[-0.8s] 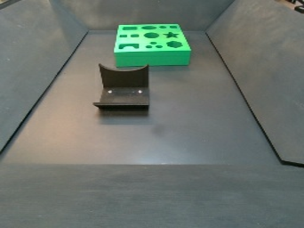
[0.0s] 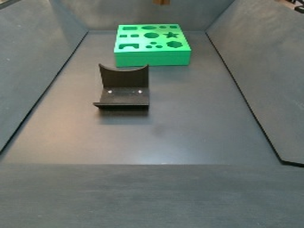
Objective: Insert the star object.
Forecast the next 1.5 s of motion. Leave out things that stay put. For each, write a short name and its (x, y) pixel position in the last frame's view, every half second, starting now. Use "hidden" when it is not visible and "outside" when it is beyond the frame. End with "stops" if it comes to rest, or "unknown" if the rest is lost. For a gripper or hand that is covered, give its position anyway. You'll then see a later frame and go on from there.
brown star-shaped peg: (162, 0) (169, 11) (173, 20) (169, 20)

